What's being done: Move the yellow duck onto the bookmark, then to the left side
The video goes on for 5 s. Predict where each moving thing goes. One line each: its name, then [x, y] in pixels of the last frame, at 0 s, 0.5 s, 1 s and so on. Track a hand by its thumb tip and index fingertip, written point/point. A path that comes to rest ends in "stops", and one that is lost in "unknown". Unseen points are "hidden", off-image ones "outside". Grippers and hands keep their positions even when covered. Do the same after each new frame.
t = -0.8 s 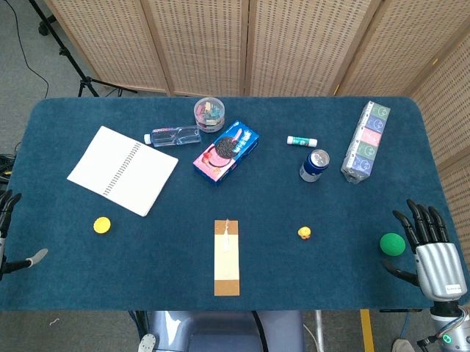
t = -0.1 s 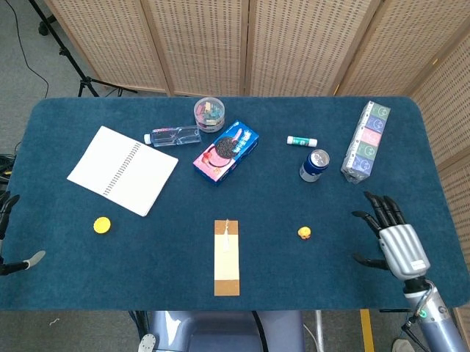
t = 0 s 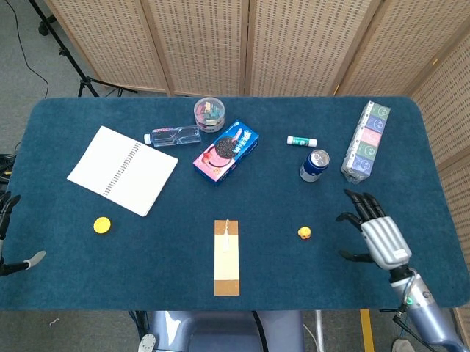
small yellow duck: [304, 232] [304, 232] [304, 232] [304, 232] [301, 232] [270, 237] [226, 247] [212, 251] stops
left robot hand: [45, 252]/[19, 196] [49, 253]/[27, 197] [54, 254]/[34, 198] [57, 256]/[38, 200] [57, 257]/[40, 201] [59, 260]/[43, 203] [60, 263]/[45, 205] [60, 264]/[46, 207] [62, 264]/[51, 207] [93, 262]/[96, 211] [146, 263]/[159, 225]
right robot hand: [340, 252]/[337, 219] [327, 247]/[323, 218] [315, 243]/[311, 219] [309, 241]/[308, 224] [303, 240]/[302, 225] [273, 244]/[269, 229] [229, 254]/[222, 239] [214, 257]/[208, 243] [226, 254]/[212, 226] [285, 248]/[272, 204] [341, 255]/[338, 207]

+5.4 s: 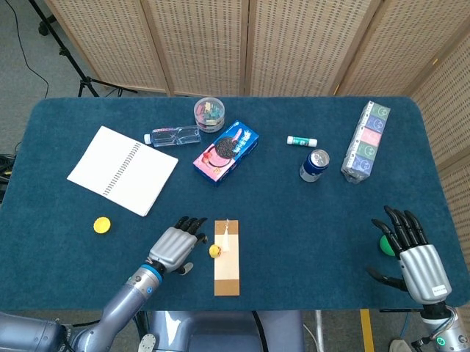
small yellow duck: [215, 251] [215, 251] [215, 251] [214, 253] [211, 250] [183, 232] [107, 212] [84, 223] [93, 224] [99, 224] [101, 224]
left robot hand: [192, 265]/[206, 240] [202, 261]/[214, 239] [205, 260]/[216, 241] [208, 260]/[217, 245] [206, 256]/[214, 243] [179, 238]/[185, 225] [103, 219]/[107, 205] [80, 229]/[85, 216] [90, 231]/[94, 218] [95, 230]/[98, 209] [84, 230]/[78, 186]

